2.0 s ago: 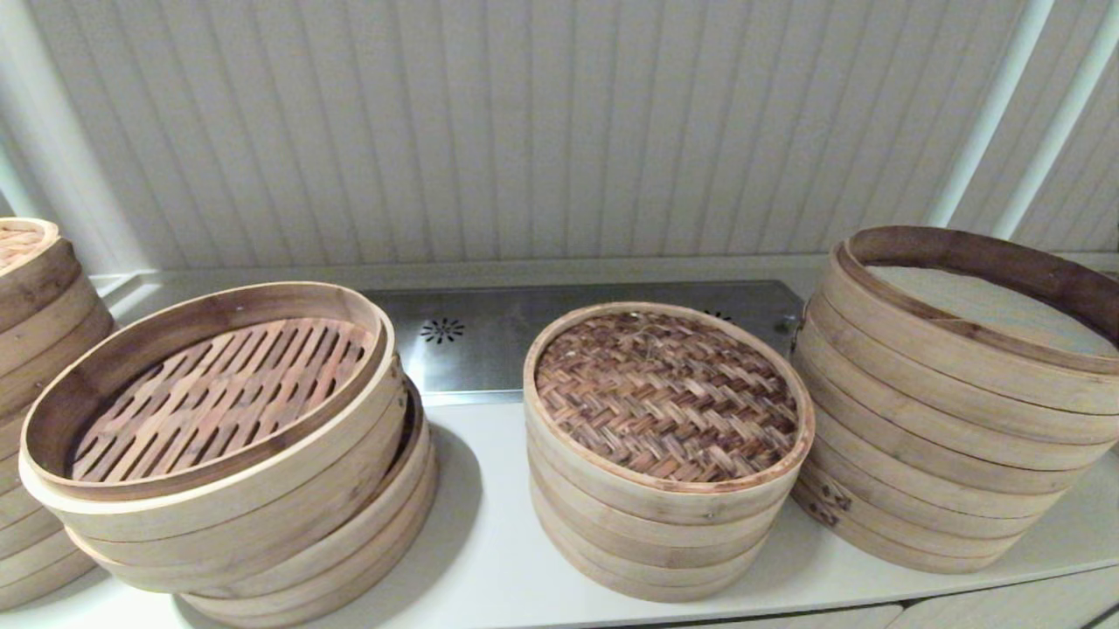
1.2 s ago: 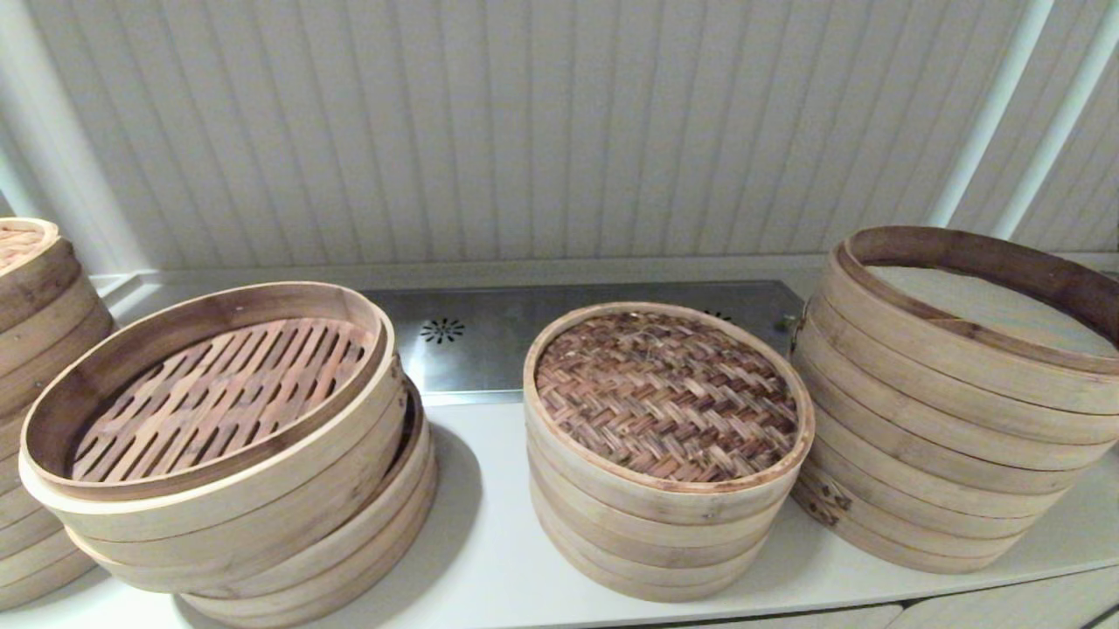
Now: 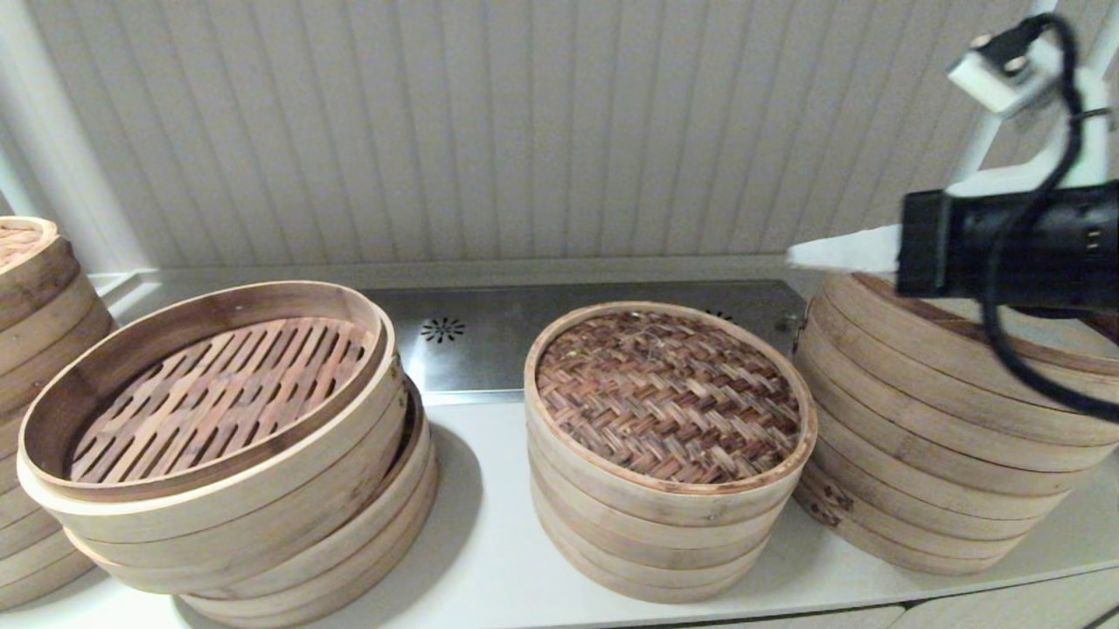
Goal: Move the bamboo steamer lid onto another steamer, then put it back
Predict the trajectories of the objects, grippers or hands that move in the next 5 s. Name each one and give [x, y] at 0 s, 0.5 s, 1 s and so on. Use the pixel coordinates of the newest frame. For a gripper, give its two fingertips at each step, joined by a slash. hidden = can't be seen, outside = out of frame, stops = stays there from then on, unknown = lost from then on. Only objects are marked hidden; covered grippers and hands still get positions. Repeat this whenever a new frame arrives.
woven bamboo steamer lid: [668, 411] [668, 411] [668, 411] [668, 411] [668, 411] [668, 411] [664, 388] [680, 357] [771, 273] [880, 174] [1014, 96]
robot's right gripper: [789, 254]/[792, 255] [645, 327]/[693, 318] [614, 350]/[684, 331] [608, 359]/[687, 335] [628, 354]/[668, 341] [648, 350]/[651, 348] [645, 321]/[649, 319] [656, 285]/[660, 284] [701, 220]/[705, 219] [799, 93]/[805, 92] [1005, 4]/[1011, 4]

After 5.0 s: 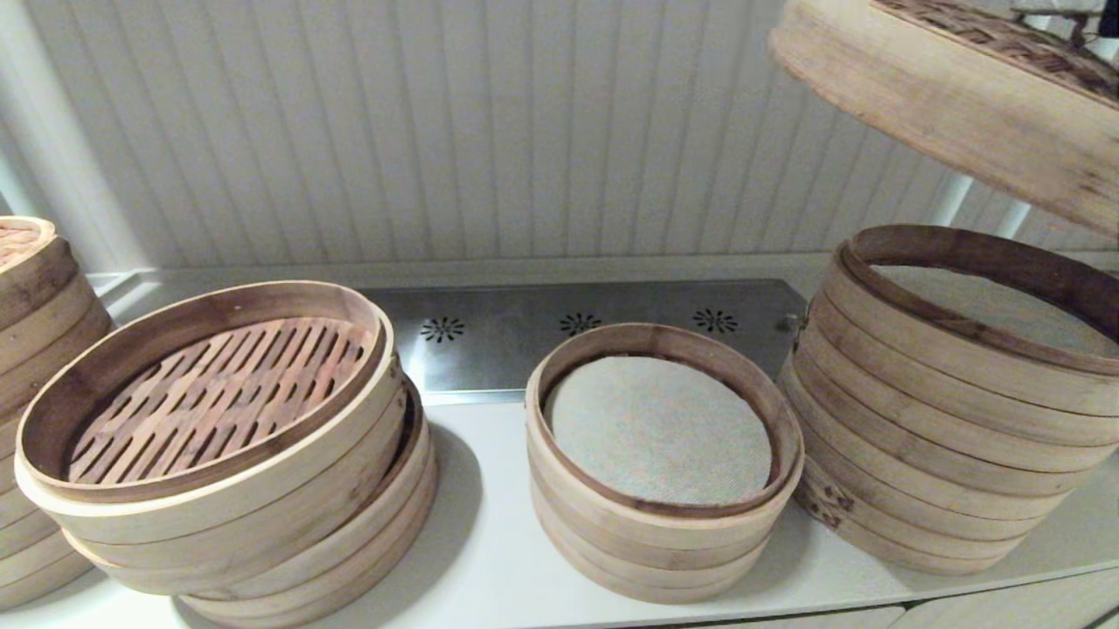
woven bamboo steamer lid: [1014, 96] [1026, 186] [1005, 247] [1007, 269] [1001, 280] [1008, 280] [1014, 280] [1009, 282] stops
robot's right gripper: [1005, 4]/[1011, 4] [1028, 101]/[1034, 101] [989, 178]/[994, 178] [996, 201]/[1001, 202] [992, 217]/[997, 217] [1014, 220]/[1019, 221] [1028, 221]/[1033, 221] [1007, 228]/[1039, 233] [1009, 181]/[1092, 194] outside outside

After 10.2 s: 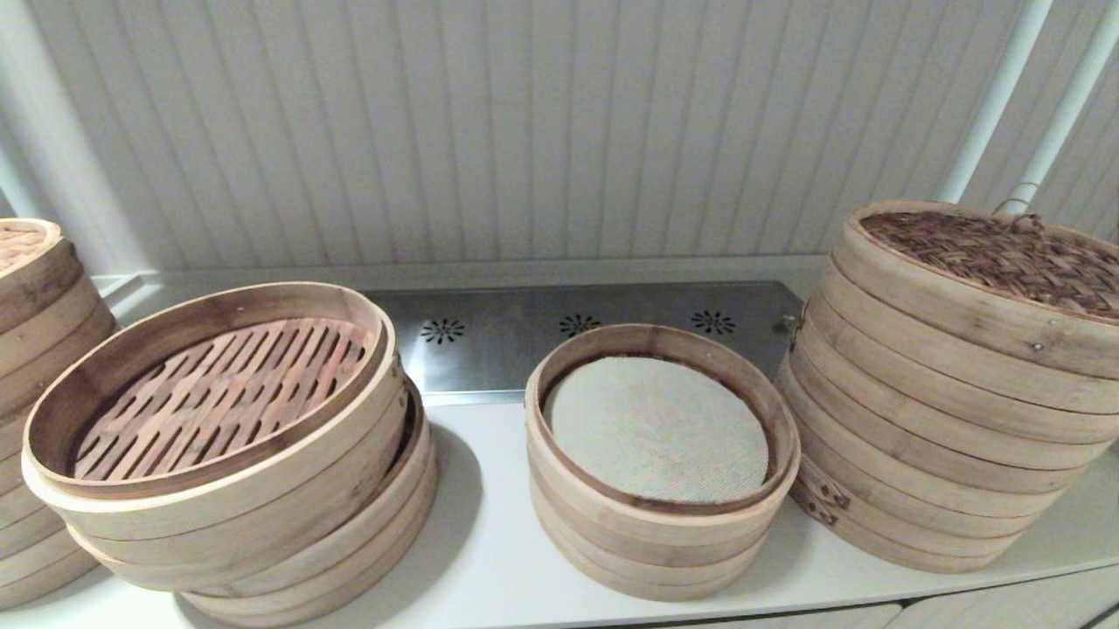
robot's right gripper: outside outside outside [1024, 157]/outside [988, 160]/[1105, 174] [953, 196]/[1072, 210] [937, 198]/[1053, 211] [972, 208]/[1013, 213] [997, 209]/[1003, 210] [1008, 187]/[1015, 187] [1004, 190]/[1010, 191]

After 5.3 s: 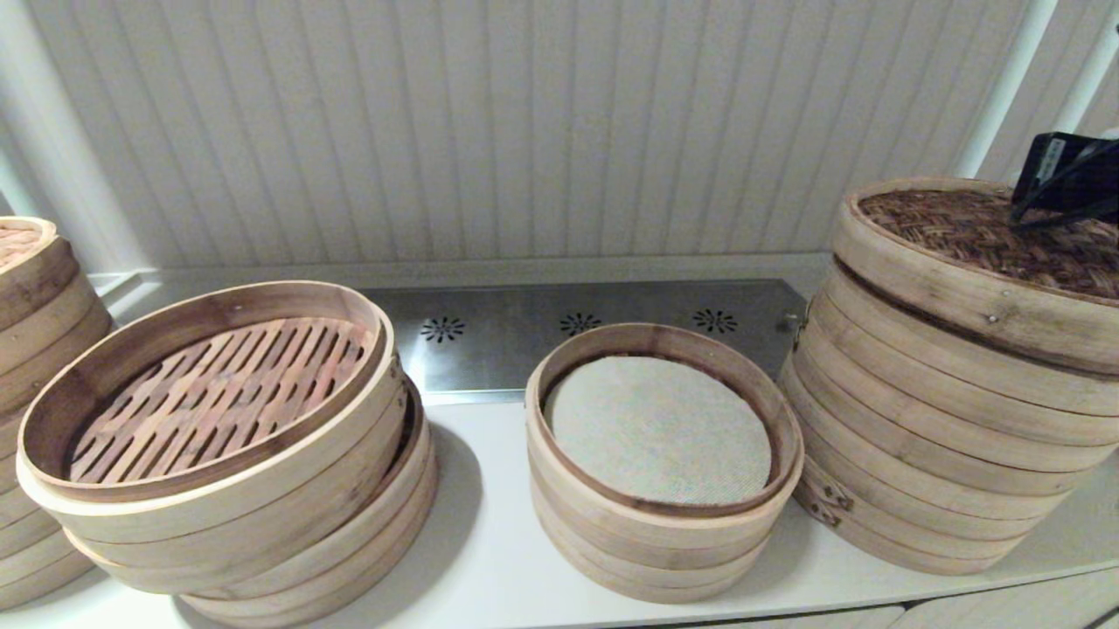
woven bamboo steamer lid: [1007, 269] [1010, 254] [977, 257] [940, 258] [900, 260] [833, 268] [762, 283] [730, 307] [711, 350] [690, 370] [681, 387]
robot's right gripper: [1008, 182]/[1014, 183] [1005, 161]/[1011, 162] [954, 164]/[961, 165] [901, 162]/[907, 163] [843, 160]/[849, 161] [781, 170]/[786, 170] [713, 182]/[718, 183] [686, 210]/[691, 210] [668, 256]/[673, 256] [657, 277]/[662, 277] [646, 288]/[651, 287]

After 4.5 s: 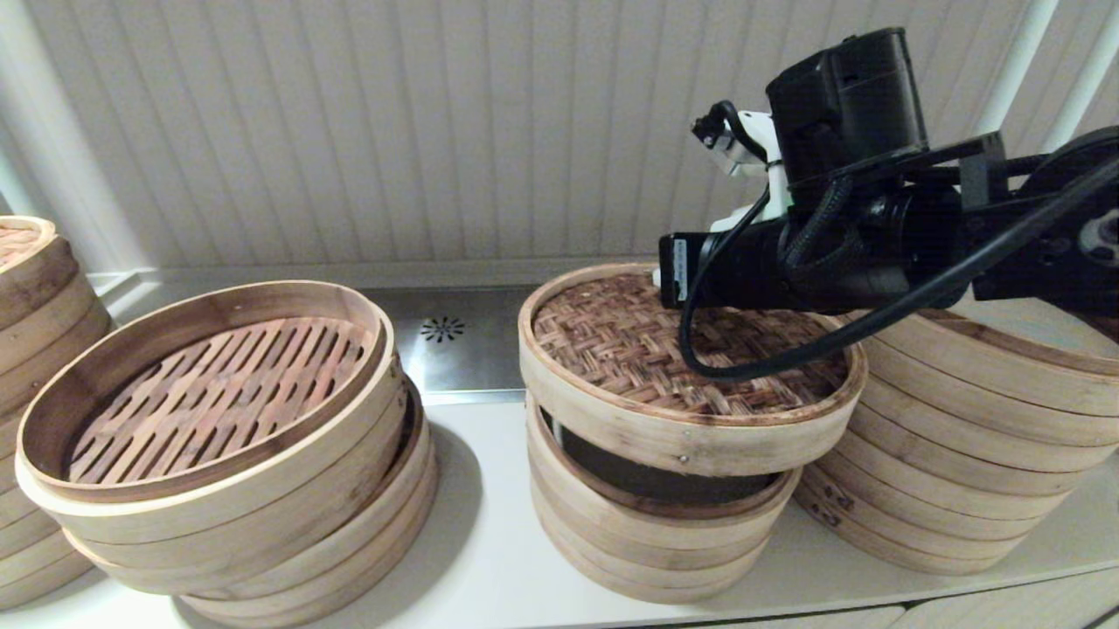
woven bamboo steamer lid: [691, 369] [682, 386] [669, 397] [666, 409] stops
robot's right gripper: [658, 275]/[663, 274] [647, 288]/[652, 288] [642, 315]/[647, 314] [637, 330]/[642, 330] [640, 342]/[644, 341] [647, 341]/[651, 340] [641, 349]/[646, 348] [624, 336]/[676, 330] [711, 261]/[797, 255] [972, 236]/[1047, 231] outside

